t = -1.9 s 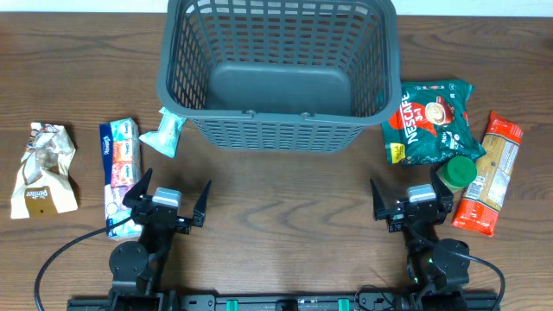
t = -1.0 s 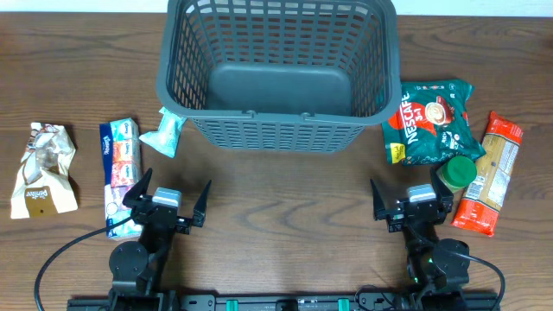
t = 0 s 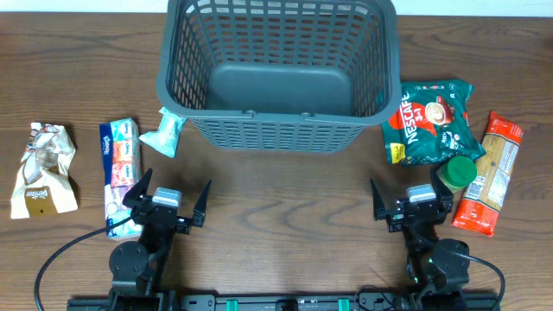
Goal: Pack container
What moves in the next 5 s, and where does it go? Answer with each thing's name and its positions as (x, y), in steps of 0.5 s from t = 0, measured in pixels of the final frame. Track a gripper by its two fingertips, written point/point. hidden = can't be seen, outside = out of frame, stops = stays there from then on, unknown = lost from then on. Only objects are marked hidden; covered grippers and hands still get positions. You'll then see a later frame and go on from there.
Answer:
left gripper: (150, 169)/(210, 181) (150, 169)/(210, 181) (149, 175)/(206, 180) (156, 166)/(194, 190) (150, 170)/(174, 203) (135, 167)/(147, 207) (133, 162)/(142, 205) (136, 150)/(144, 191) (138, 143)/(147, 185) stops
right gripper: (372, 180)/(432, 168) (369, 180)/(429, 168) (365, 187)/(420, 180) (368, 201)/(408, 197) (422, 187)/(441, 159) (462, 115)/(474, 82) (453, 105)/(458, 78) (430, 114)/(432, 91) (422, 113)/(427, 92) (421, 111)/(427, 93) (427, 112)/(430, 101)

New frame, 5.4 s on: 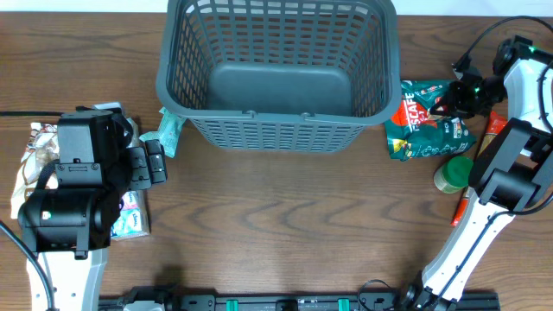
green Nescafe bag: (429, 120) (428, 120) (439, 114) (458, 87) (464, 42) (377, 29) (296, 56) (288, 86) (296, 97) stops
right gripper: (431, 113)/(433, 107) (431, 113)/(433, 107) (443, 105)/(444, 99) (468, 78)/(469, 70) (483, 38)/(483, 31) (411, 26)/(413, 18) (317, 51)/(320, 45) (289, 81)/(293, 75) (287, 97)/(299, 81) (327, 74)/(313, 47) (314, 131)/(325, 105)

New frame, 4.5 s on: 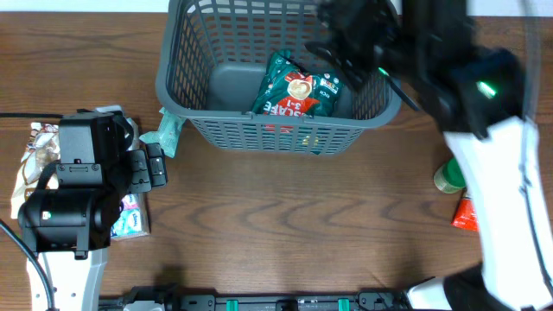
grey plastic basket: (278, 74) (278, 74) (278, 74) (278, 74) (278, 74) (278, 73) (279, 69) (280, 66) (281, 63) stops
green Nescafe bag: (296, 95) (296, 95) (296, 95) (296, 95) (296, 95) (296, 94) (297, 89) (298, 85) (299, 82) hidden hidden
right gripper: (327, 74)/(313, 47) (314, 131)/(325, 105) (299, 135)/(307, 117) (283, 138)/(289, 130) (282, 131)/(287, 124) (278, 128)/(283, 121) (278, 123)/(283, 116) (278, 118)/(283, 111) (277, 114)/(282, 107) (267, 118)/(272, 111) (292, 118)/(296, 104)

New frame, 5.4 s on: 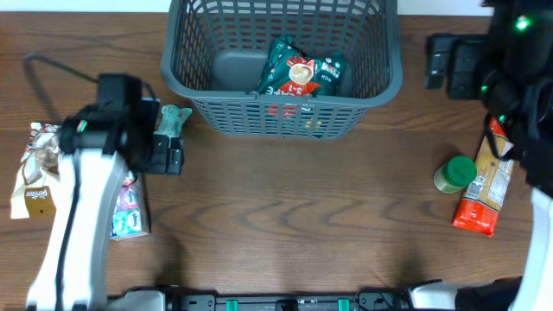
small light teal packet: (167, 131) (167, 131) (167, 131) (167, 131) (167, 131) (167, 131) (166, 131) (152, 123) (103, 95) hidden hidden
left gripper: (166, 135)/(162, 175) (178, 112)/(168, 149) (178, 114)/(166, 148) (179, 114)/(168, 146) (177, 111)/(168, 141) (176, 115)/(170, 140) (170, 124)/(170, 133) (156, 117)/(155, 125) (106, 92)/(107, 101) (145, 57)/(148, 65) (214, 49)/(219, 55)

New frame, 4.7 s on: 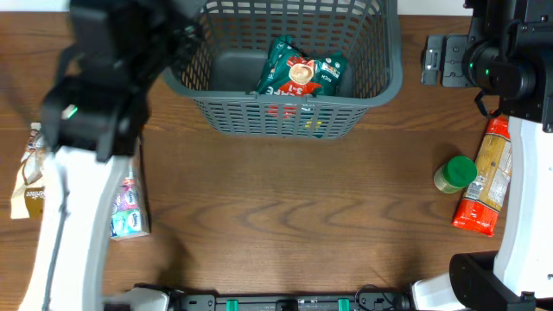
multicoloured Kleenex tissue multipack: (124, 179) (124, 179) (124, 179) (124, 179) (124, 179) (124, 179) (128, 177) (120, 155) (161, 101) (250, 45) (283, 35)
left gripper: (183, 39)/(187, 47) (235, 55)/(240, 61) (225, 63)/(246, 81) (177, 68)/(173, 101) (144, 108)/(140, 141) (118, 147)/(135, 167) (110, 163)/(148, 164) (105, 143)/(137, 141) (147, 89)/(170, 98) (236, 32)/(242, 60) (258, 11)/(259, 48)
right gripper: (439, 79)/(442, 45) (439, 82)/(442, 48) (439, 82)/(442, 48) (469, 71)/(478, 36) (487, 76)/(500, 43) (496, 82)/(511, 49) (495, 83)/(511, 50) stops

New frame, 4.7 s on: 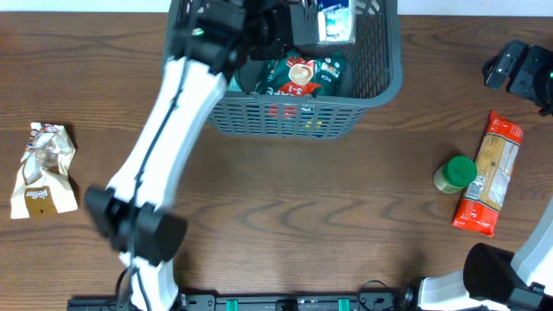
multicoloured Kleenex tissue multipack: (285, 22) (282, 43) (279, 63) (278, 68) stops
cream and brown snack pouch: (44, 171) (44, 171) (44, 171) (44, 171) (44, 171) (44, 171) (44, 171) (49, 169) (73, 152) (152, 84) (230, 17)
left gripper: (271, 9)/(271, 45) (249, 13)/(251, 50) (227, 18)/(230, 56) (59, 50)/(59, 88) (34, 101)/(43, 134) (48, 125)/(61, 157) (48, 133)/(63, 163) (49, 142)/(60, 164) (67, 139)/(72, 148) (143, 80)/(147, 89) (218, 22)/(222, 31)
right gripper: (493, 86)/(509, 53) (493, 87)/(508, 54) (492, 89)/(507, 56) (492, 89)/(506, 56) (494, 85)/(508, 52) (496, 82)/(510, 49) (496, 82)/(510, 49) (495, 84)/(509, 51) (494, 88)/(508, 55) (491, 93)/(505, 60) (488, 98)/(501, 66)

